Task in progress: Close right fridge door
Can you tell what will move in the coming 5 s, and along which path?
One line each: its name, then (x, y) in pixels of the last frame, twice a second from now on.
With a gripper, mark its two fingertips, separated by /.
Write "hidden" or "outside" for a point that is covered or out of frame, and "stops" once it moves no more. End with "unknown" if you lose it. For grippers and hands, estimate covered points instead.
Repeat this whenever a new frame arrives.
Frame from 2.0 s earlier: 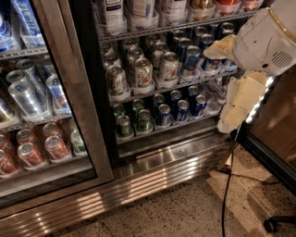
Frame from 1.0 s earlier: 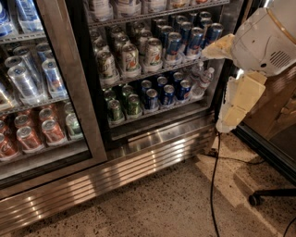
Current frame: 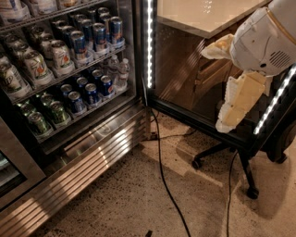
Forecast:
steel-framed glass fridge door: (220, 67) (188, 61) (178, 59) stops
robot gripper: (202, 53)/(221, 131) (201, 53)/(220, 131) (211, 57)/(224, 133) (231, 67)/(232, 137) (259, 79)/(247, 140) (257, 83)/(244, 135) (263, 90)/(255, 125) (273, 99)/(273, 113) (273, 95)/(274, 100) (270, 87)/(271, 91) (271, 84)/(273, 90)

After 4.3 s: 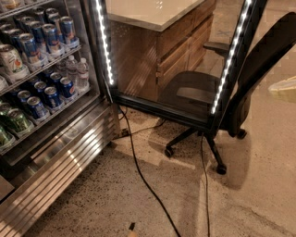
robot gripper: (269, 87)/(270, 92) (271, 85)/(272, 90) (275, 83)/(277, 90) (281, 81)/(283, 87) (285, 76)/(286, 81) (288, 69)/(288, 75) (288, 66)/(288, 71) (284, 62)/(285, 68) (273, 54)/(274, 60) (263, 49)/(264, 55) (261, 49)/(262, 55)

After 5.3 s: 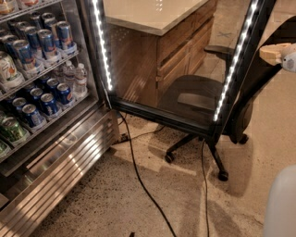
steel-framed glass fridge door: (179, 62) (179, 62) (179, 62) (179, 62) (179, 63) (179, 64) (179, 65) (185, 67) (203, 70) (215, 72) (215, 71)
robot gripper: (260, 49)/(260, 55) (253, 53)/(253, 58) (246, 56)/(246, 62) (241, 57)/(241, 62) (239, 58)/(239, 63) (237, 59)/(237, 64) (236, 58)/(236, 63) (236, 56)/(236, 62) (234, 56)/(234, 61) (232, 55)/(232, 60) (228, 51)/(229, 57)

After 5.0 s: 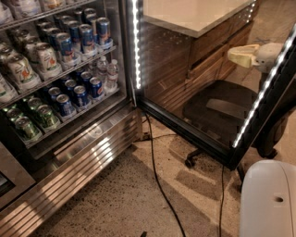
steel-framed glass fridge door: (215, 71) (215, 72) (215, 75) (214, 76) (212, 79) (212, 79) (212, 80) (162, 84) (129, 84) (126, 84) (131, 84)
robot gripper: (228, 51)/(229, 57) (226, 48)/(226, 53) (219, 37)/(219, 43) (215, 38)/(215, 44) (211, 39)/(212, 45) (209, 39)/(210, 45) (207, 39)/(208, 45) (204, 38)/(205, 44) (203, 37)/(204, 44) (183, 40)/(184, 46) (166, 40)/(166, 47)

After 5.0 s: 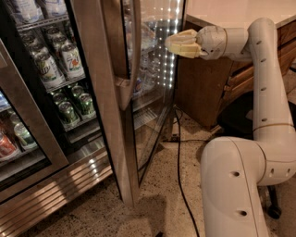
steel-framed glass fridge door: (131, 84) (149, 76) (167, 69) (172, 71) (171, 70) (169, 69) (168, 69) (166, 69) (160, 71) (155, 73) (153, 73)
robot gripper: (166, 40)/(166, 47) (164, 41)/(165, 47) (163, 41)/(163, 48) (165, 41)/(165, 48) (161, 38)/(162, 45) (158, 43)/(159, 50) (156, 50)/(157, 56) (156, 54)/(158, 60) (157, 55)/(158, 61) (157, 56)/(158, 62) (168, 53)/(169, 59)

